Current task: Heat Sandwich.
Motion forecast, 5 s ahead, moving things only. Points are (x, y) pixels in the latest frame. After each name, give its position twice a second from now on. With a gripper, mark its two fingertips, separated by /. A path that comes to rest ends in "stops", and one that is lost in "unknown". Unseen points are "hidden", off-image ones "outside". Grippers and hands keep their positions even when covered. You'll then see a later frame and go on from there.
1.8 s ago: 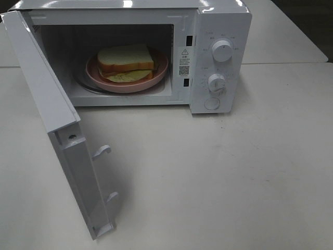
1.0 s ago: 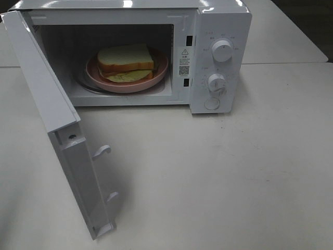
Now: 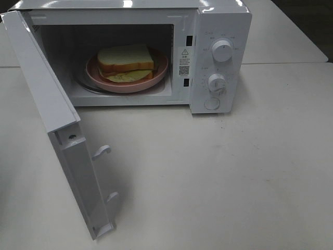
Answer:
white microwave door: (60, 123) (60, 123) (60, 123) (72, 110) (91, 89) (107, 71) (107, 68) (107, 65) stops
left gripper: outside outside (5, 89)/(10, 91) (30, 83)/(35, 85) (70, 73)/(76, 74) (108, 64)/(113, 65) (130, 58)/(136, 59) (145, 53)/(150, 54) (146, 56)/(151, 57) (146, 67)/(152, 68) (147, 78)/(153, 79)

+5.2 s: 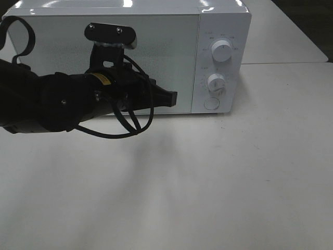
left gripper: (148, 83)/(153, 84) (144, 136)/(152, 135) (140, 190)/(150, 186) (62, 158)/(70, 152) (10, 140)/(18, 133) outside outside outside outside outside outside

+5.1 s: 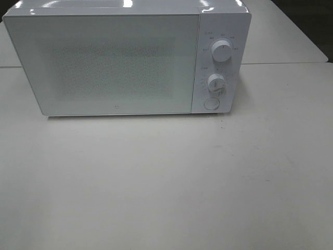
right gripper: outside outside outside outside outside outside outside outside (291, 97)/(318, 92) (263, 103)/(293, 101) (236, 108)/(268, 111)

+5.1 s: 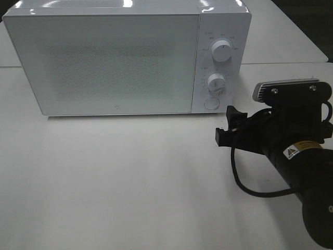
right gripper: (230, 109)/(263, 113) (231, 119)/(265, 121) (231, 119)/(266, 121) (228, 107)/(261, 110) (212, 102)/(242, 103) (205, 85)/(233, 86) (201, 81)/(229, 81) (203, 81)/(225, 81) (208, 81)/(222, 81) (209, 79)/(222, 83) (210, 78)/(222, 85)

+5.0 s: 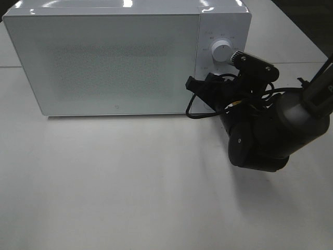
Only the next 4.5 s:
right gripper: (210, 78)/(222, 85) (213, 77)/(220, 88) (216, 76)/(218, 89) (219, 76)/(215, 89) (220, 76)/(215, 89) (219, 75)/(215, 90) (218, 70)/(215, 95) (209, 83)/(217, 109) (195, 118)/(210, 133) (186, 148)/(203, 155)

